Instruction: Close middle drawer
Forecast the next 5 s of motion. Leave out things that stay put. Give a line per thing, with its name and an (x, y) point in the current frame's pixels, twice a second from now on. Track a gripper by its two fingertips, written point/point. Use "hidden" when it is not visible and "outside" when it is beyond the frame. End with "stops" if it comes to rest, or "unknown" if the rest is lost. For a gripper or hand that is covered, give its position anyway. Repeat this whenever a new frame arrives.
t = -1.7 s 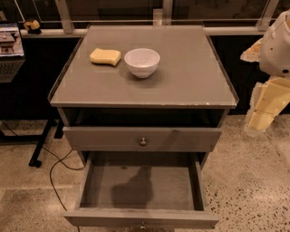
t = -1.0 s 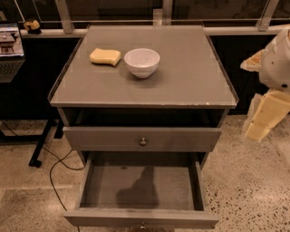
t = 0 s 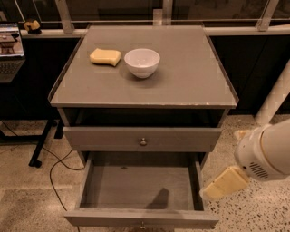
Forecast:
robot gripper: (203, 195)/(236, 134) (206, 183)/(225, 146) (209, 177)/(222, 158) (210, 184)/(218, 176) (204, 197)/(210, 192) (199, 203)/(206, 199) (198, 207)/(205, 203) (198, 213)/(205, 209) outside outside (190, 227)/(196, 224)

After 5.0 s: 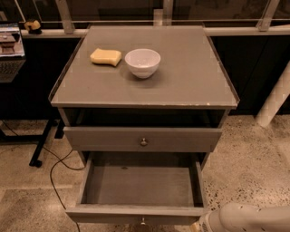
grey wooden drawer with metal knob: (142, 186) (142, 181) (142, 176) (142, 172) (143, 168) (143, 166) (143, 164) (143, 162) (143, 159) (143, 157) (143, 156)
robot gripper: (190, 227)/(196, 224) (190, 223)/(195, 219) (188, 216)/(194, 213) (187, 209)/(192, 205) (184, 201)/(190, 198) (184, 195)/(189, 192) (183, 188)/(188, 185) (182, 183)/(187, 180) (181, 178)/(186, 175) (180, 174)/(185, 171) (181, 172)/(186, 169)

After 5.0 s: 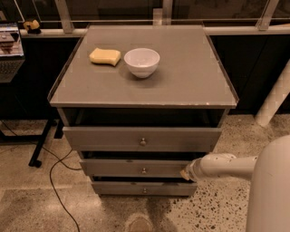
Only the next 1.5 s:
robot gripper: (181, 172)/(186, 169) (186, 180)/(191, 177) (188, 185)/(193, 182) (189, 189)/(194, 186)

